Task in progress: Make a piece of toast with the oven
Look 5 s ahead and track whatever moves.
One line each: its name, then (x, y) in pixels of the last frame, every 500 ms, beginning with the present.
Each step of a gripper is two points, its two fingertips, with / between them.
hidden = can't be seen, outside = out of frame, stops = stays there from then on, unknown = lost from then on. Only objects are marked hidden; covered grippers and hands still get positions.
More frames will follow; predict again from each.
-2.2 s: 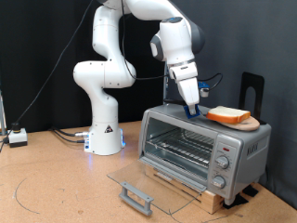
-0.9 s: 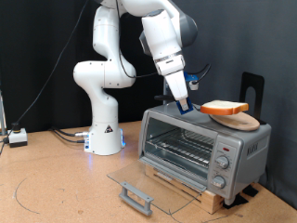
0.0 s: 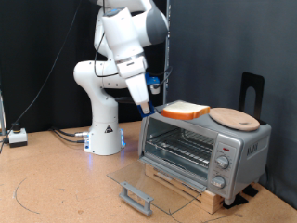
slice of bread: (185, 111) (169, 112) (153, 113) (145, 127) (148, 140) (164, 141) (182, 138) (182, 138) (177, 140) (172, 143) (170, 146)
fork with blue grip block: (147, 108) (131, 109) (115, 111) (108, 123) (113, 137) (130, 141) (152, 138) (155, 135) (148, 134) (140, 135) (131, 137)
gripper: (147, 112)/(147, 108) (119, 112)/(120, 109) (106, 112)/(108, 109) (106, 128)/(106, 124) (108, 143)/(107, 139) (129, 144)/(126, 140) (151, 142)/(147, 138) (158, 139)/(151, 136) (157, 136)/(148, 134) (140, 139)/(131, 136) (132, 142)/(124, 139)

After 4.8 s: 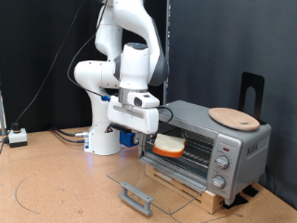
slice of bread: (169, 145) (170, 146) (180, 143) (187, 141) stops
fork with blue grip block: (132, 137) (129, 137) (141, 136) (151, 135) (147, 136) (134, 136) (132, 130) (138, 111) (144, 100) (164, 93) (174, 91)
gripper: (134, 142)/(125, 138) (131, 142)/(123, 139) (144, 140)/(136, 138) (157, 138)/(149, 136) (150, 140)/(142, 138) (134, 140)/(127, 137) (133, 136)/(127, 133) (140, 113)/(134, 112) (144, 105)/(138, 104) (168, 95)/(160, 94) (179, 92)/(170, 91)

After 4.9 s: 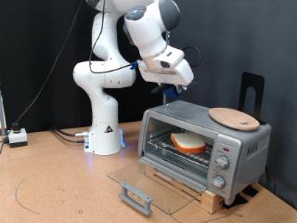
fork with blue grip block: (174, 90) (177, 98) (179, 103) stops
gripper: (177, 92)/(169, 91) (183, 97)/(175, 96) (185, 105)/(177, 103) (190, 103)/(176, 100) (189, 85)/(173, 85) (181, 87)/(165, 87) (162, 91)/(148, 90) (137, 98)/(125, 96) (132, 102)/(125, 97) (125, 107)/(130, 99) (116, 113)/(126, 95)

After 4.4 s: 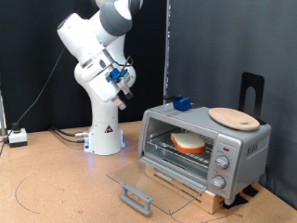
glass oven door with grey handle: (155, 185) (155, 185) (155, 185) (155, 185) (155, 185) (155, 185) (155, 185) (155, 185) (155, 184) (155, 183) (159, 170)
gripper: (125, 107)/(130, 99) (118, 111)/(127, 94) (110, 119)/(122, 97) (100, 130)/(114, 109) (85, 145)/(101, 123) (89, 155)/(104, 133) (91, 170)/(107, 148) (98, 179)/(112, 157) (105, 189)/(119, 167) (124, 179)/(134, 157) (128, 155)/(132, 131)

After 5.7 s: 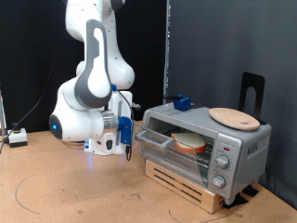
glass oven door with grey handle: (168, 154) (174, 149) (177, 146) stops
gripper: (137, 133)/(139, 110) (145, 124)/(149, 101) (149, 118)/(155, 96) (136, 122)/(145, 99) (129, 124)/(138, 102) (140, 134)/(150, 111) (146, 138)/(156, 114) (152, 147)/(163, 124) (158, 154)/(166, 128) (170, 177)/(181, 150) (179, 174)/(186, 146)

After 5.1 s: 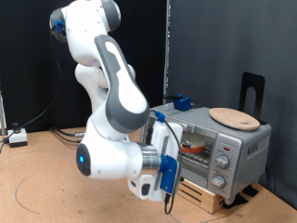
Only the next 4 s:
gripper: (182, 177)/(188, 149) (184, 196)/(192, 168) (195, 202)/(202, 175) (209, 199)/(215, 172) (215, 195)/(219, 174) (217, 186)/(218, 181) stops

